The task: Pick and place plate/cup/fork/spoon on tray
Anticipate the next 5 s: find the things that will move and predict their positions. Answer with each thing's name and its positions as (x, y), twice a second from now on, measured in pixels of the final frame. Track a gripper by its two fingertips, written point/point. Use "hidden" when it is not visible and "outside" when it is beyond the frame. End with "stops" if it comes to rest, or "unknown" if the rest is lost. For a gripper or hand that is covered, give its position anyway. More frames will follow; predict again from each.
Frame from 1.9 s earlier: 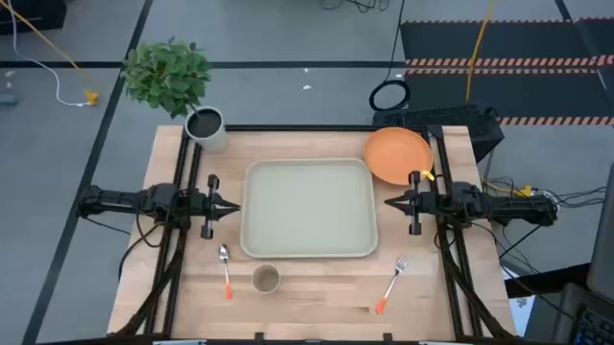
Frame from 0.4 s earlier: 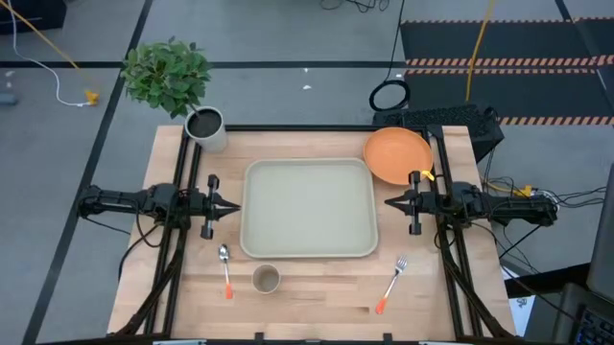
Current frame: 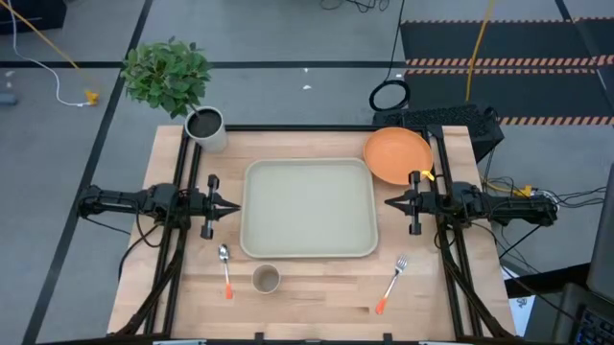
robot's left gripper: (240, 209)/(240, 211) (240, 209)/(240, 211) (239, 207)/(239, 209) (239, 206)/(239, 208) (227, 196)/(226, 198) (224, 204)/(224, 204) (259, 220)/(259, 220) (274, 236)/(274, 236) (265, 250)/(265, 250) (266, 273)/(266, 273) (262, 294)/(259, 302)
robot's right gripper: (384, 203)/(384, 203) (384, 203)/(384, 203) (384, 203)/(384, 203) (384, 203)/(384, 203) (385, 203)/(385, 203) (385, 202)/(385, 202) (394, 187)/(394, 187) (394, 181)/(394, 181) (394, 188)/(394, 188) (370, 211)/(370, 211) (356, 233)/(356, 233)

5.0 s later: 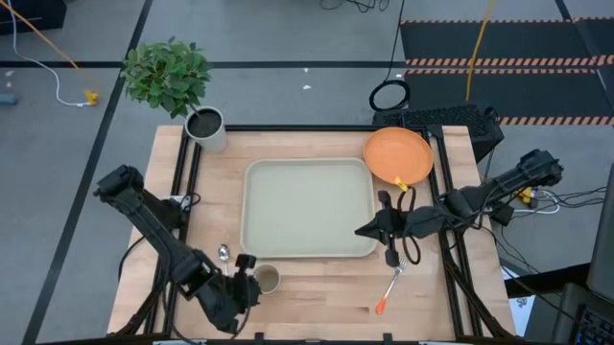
beige cup: (266, 278) (266, 278) (266, 278) (264, 282) (274, 270) (273, 229) (276, 200) (273, 184) (269, 177) (264, 172) (260, 168)
robot's left gripper: (262, 294)/(259, 302) (266, 291)/(262, 305) (261, 285)/(258, 292) (262, 296)/(262, 296) (269, 282)/(269, 283) (270, 238)/(270, 239) (275, 211)/(275, 211) (276, 194)/(276, 195) (269, 186)/(269, 187) (267, 178)/(267, 180) (263, 175)/(264, 177)

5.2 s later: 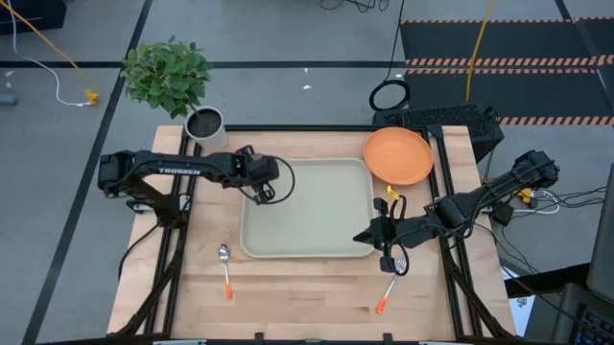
robot's left gripper: (263, 173)/(264, 175) (264, 172)/(265, 174) (264, 165)/(268, 173) (270, 174)/(274, 184) (278, 191)/(280, 202) stops
robot's right gripper: (354, 238)/(354, 238) (354, 238)/(354, 238) (354, 237)/(354, 237) (364, 208)/(364, 208) (372, 189)/(373, 189) (383, 178)/(389, 173) (386, 182)/(396, 174) (387, 184)/(394, 177) (390, 183)/(391, 182) stops

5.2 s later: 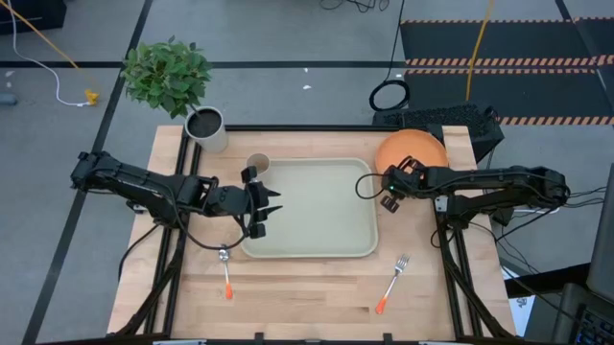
orange plate: (411, 157) (410, 158) (410, 158) (405, 159) (387, 156) (361, 157) (331, 174) (312, 192) (307, 199) (304, 204) (303, 205)
robot's right gripper: (389, 184)/(391, 182) (388, 189)/(392, 184) (389, 187)/(390, 185) (385, 181)/(385, 181) (372, 178)/(372, 178) (354, 191)/(354, 191) (331, 210)/(331, 210) (316, 228)/(316, 228) (311, 235)/(311, 235) stops

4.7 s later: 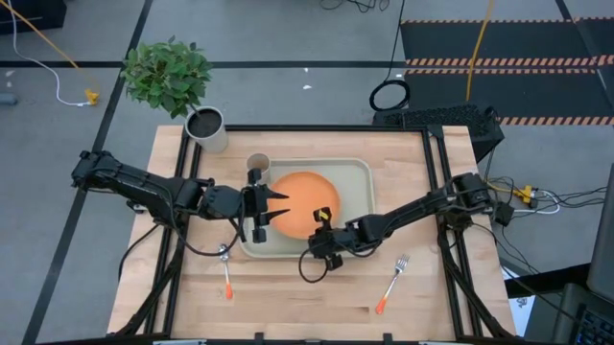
robot's left gripper: (288, 198)/(289, 209) (288, 198)/(289, 210) (289, 199)/(289, 210) (288, 207)/(288, 219) (282, 224)/(280, 236) (274, 233)/(271, 245) stops
robot's right gripper: (309, 237)/(309, 237) (308, 236)/(308, 235) (308, 239)/(307, 234) (322, 239)/(326, 232) (356, 281)/(361, 276) (375, 297)/(380, 295) (386, 292)/(393, 292) (387, 278)/(394, 278) (390, 275)/(397, 275) stops

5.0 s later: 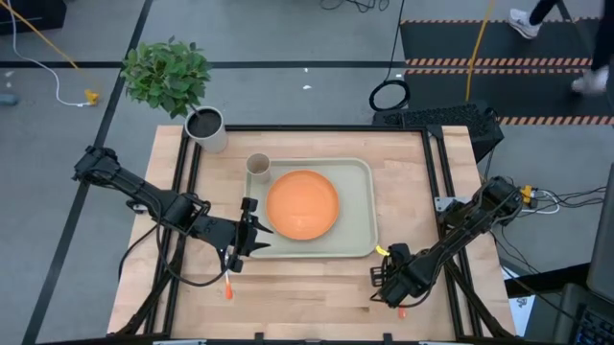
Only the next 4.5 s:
fork with orange handle: (397, 287) (397, 288) hidden hidden hidden (351, 206) stops
robot's left gripper: (273, 233)/(270, 244) (273, 233)/(270, 244) (273, 233)/(270, 244) (264, 236)/(262, 248) (251, 249)/(249, 260) (247, 249)/(246, 260) (236, 253)/(237, 264) (229, 253)/(232, 263) (232, 257)/(234, 267) (232, 257)/(234, 267)
robot's right gripper: (392, 276)/(395, 276) (391, 274)/(391, 274) (378, 269)/(378, 269) (366, 244)/(366, 244) (350, 214)/(350, 214) (347, 196)/(347, 196) (344, 194)/(344, 194) (343, 195)/(343, 195) stops

